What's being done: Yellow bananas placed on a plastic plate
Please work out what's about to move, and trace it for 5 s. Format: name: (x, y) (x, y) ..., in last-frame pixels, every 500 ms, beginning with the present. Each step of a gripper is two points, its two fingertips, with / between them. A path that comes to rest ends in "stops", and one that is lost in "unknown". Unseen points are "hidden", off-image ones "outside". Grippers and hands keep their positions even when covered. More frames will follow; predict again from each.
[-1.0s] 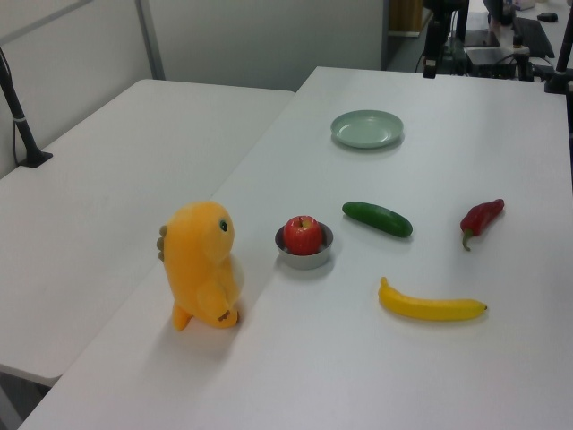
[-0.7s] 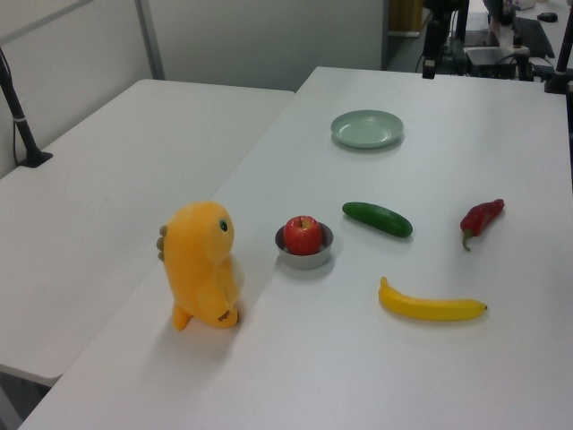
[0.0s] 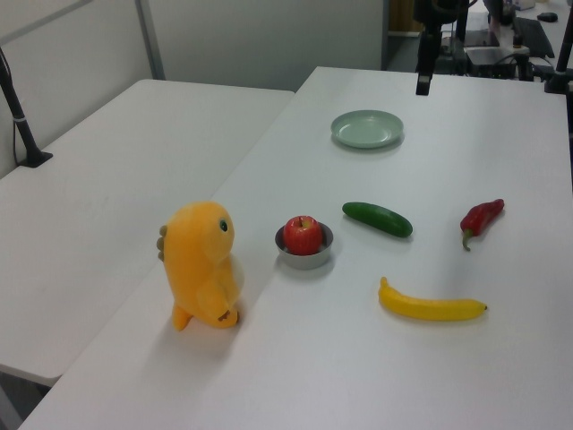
yellow banana: (430, 307) (430, 307) (430, 307) (430, 307) (430, 307) (430, 307) (429, 308) (413, 279) (389, 199) (381, 138) (379, 108)
gripper: (425, 81)/(421, 96) (429, 120)/(428, 139) (435, 183)/(437, 209) (432, 247)/(437, 277) (431, 278)/(436, 310) (428, 292)/(432, 322) (431, 309)/(433, 319) (417, 287)/(418, 297) (387, 199)/(385, 206) (380, 138)/(376, 142) (383, 100)/(378, 103)

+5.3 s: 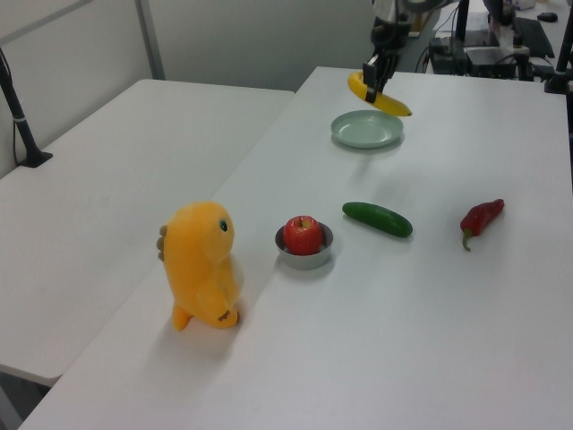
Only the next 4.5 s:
yellow banana: (376, 99) (360, 110) (351, 120) (353, 127) (357, 132) stops
gripper: (375, 100)/(369, 103) (359, 109)/(353, 112) (350, 121)/(344, 124) (353, 119)/(340, 126) (359, 101)/(338, 111) (381, 72)/(360, 79) (428, 35)/(408, 39) (464, 36)/(446, 41) (448, 68)/(432, 82) (425, 64)/(420, 78)

